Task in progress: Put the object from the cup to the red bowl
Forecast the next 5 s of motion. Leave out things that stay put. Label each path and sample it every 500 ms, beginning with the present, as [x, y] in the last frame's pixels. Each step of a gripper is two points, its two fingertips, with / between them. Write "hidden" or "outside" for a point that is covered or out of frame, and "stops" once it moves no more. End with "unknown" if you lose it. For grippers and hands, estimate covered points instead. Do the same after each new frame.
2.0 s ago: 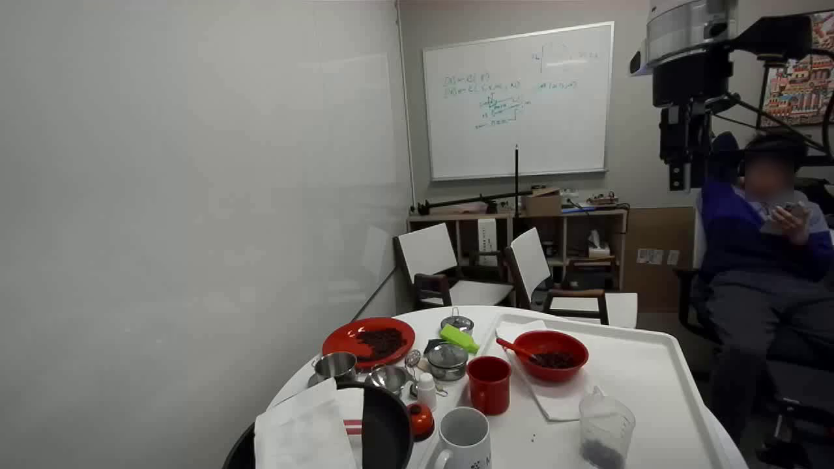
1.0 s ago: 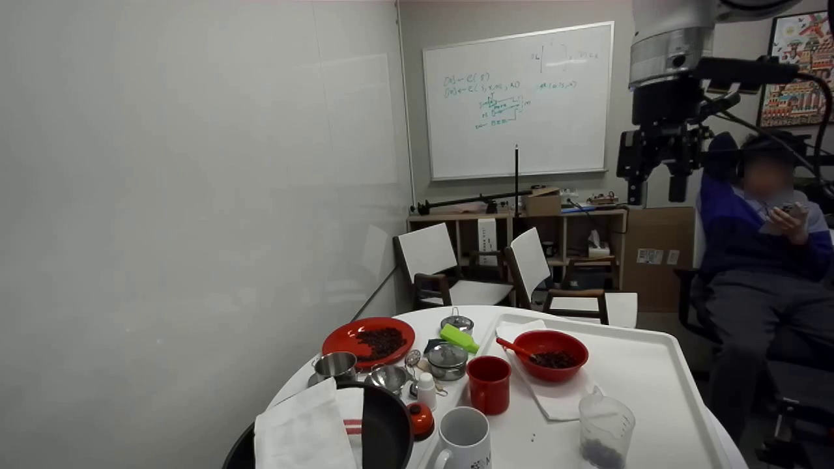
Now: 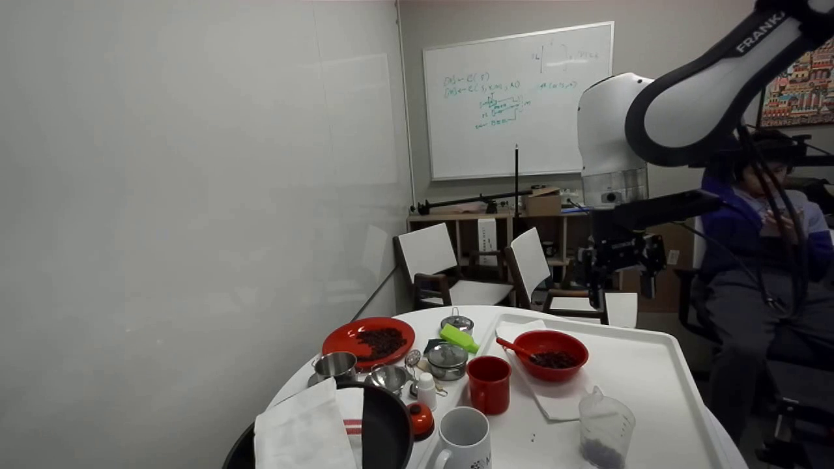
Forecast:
clear plastic measuring cup: [606, 431] [606, 431] [606, 431] [606, 431] [606, 431] [604, 431] [599, 431] [595, 424] [581, 374] [575, 325] [567, 299]
dark coffee beans: [602, 455] [602, 455] [602, 455] [602, 455] [602, 455] [602, 455] [601, 458] [598, 450] [581, 398] [575, 345] [566, 317]
gripper: [645, 297]/[600, 309] [644, 318]/[598, 331] [647, 346]/[603, 363] [627, 372]/[582, 388] [611, 370]/[566, 383] [603, 385]/[569, 395] [594, 396]/[582, 400] [593, 396]/[581, 399] [579, 348]/[568, 350] [578, 298]/[567, 300] [571, 276]/[561, 278]

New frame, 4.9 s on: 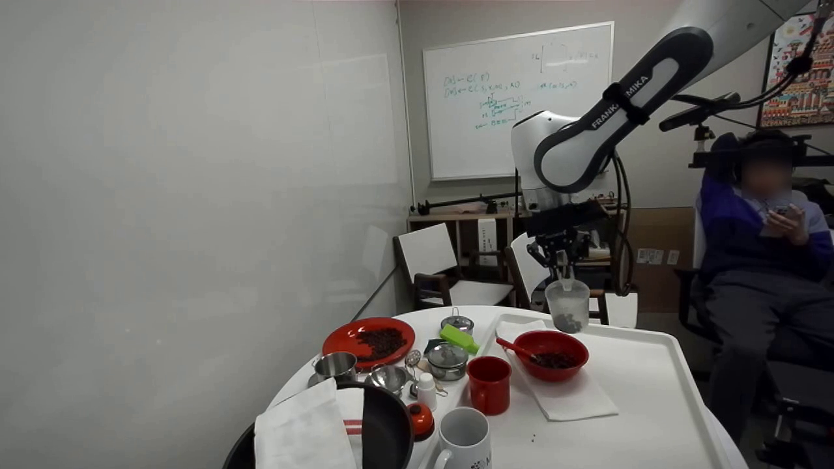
clear plastic measuring cup: [568, 304] [561, 272] [556, 270] [555, 270] [560, 268] [568, 270] [569, 268] [567, 266] [564, 264] stops
dark coffee beans: [567, 322] [561, 289] [558, 285] [558, 282] [563, 278] [572, 276] hidden hidden hidden hidden hidden
gripper: [572, 279]/[562, 281] [571, 250]/[561, 252] [571, 246]/[561, 247] [563, 248]/[554, 249] [571, 238]/[561, 239] [575, 235]/[566, 237] [571, 235]/[562, 237] [565, 231]/[555, 232] [569, 225]/[560, 226] [564, 219]/[555, 220] [560, 215]/[552, 216]

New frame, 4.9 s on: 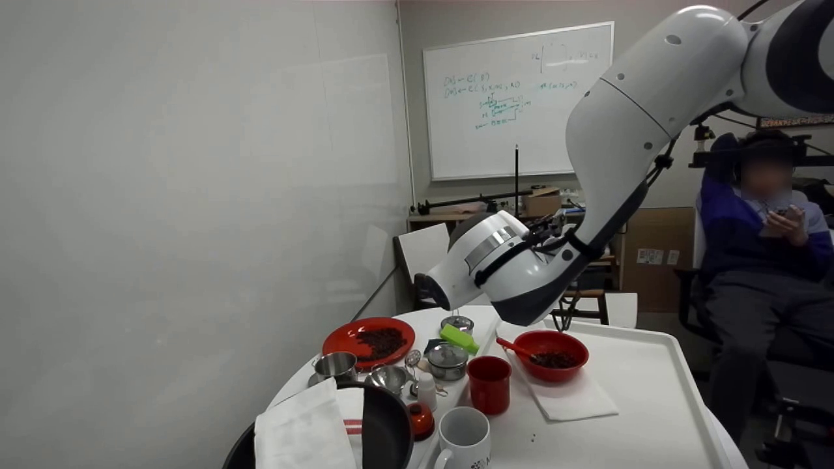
clear plastic measuring cup: [562, 259] [559, 255] [559, 258] [563, 276] [571, 298] [568, 310] [580, 302] [593, 347] [601, 400] [591, 417] [584, 430]
gripper: [561, 215]/[552, 217] [559, 214]/[550, 215] [555, 212]/[547, 213] [553, 233]/[545, 236] [558, 264]/[551, 268] [558, 272]/[550, 278] [563, 270]/[555, 277] [565, 313]/[558, 322] [571, 364]/[562, 372] [569, 378]/[558, 384] [576, 390]/[565, 394]

